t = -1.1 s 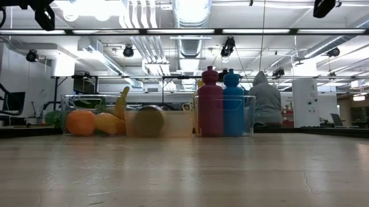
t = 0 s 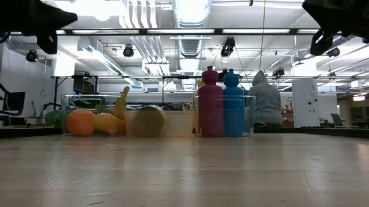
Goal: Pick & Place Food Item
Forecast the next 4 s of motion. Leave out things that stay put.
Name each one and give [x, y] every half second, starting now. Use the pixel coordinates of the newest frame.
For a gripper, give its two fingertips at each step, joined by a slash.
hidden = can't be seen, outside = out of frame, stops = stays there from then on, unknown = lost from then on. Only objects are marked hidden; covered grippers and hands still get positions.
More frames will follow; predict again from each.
robot's left gripper: [76, 13]/[76, 13] [79, 34]/[79, 34] [79, 45]/[79, 45] stops
robot's right gripper: [302, 5]/[302, 5] [301, 10]/[301, 11] [297, 32]/[297, 33] [297, 40]/[297, 41] stops

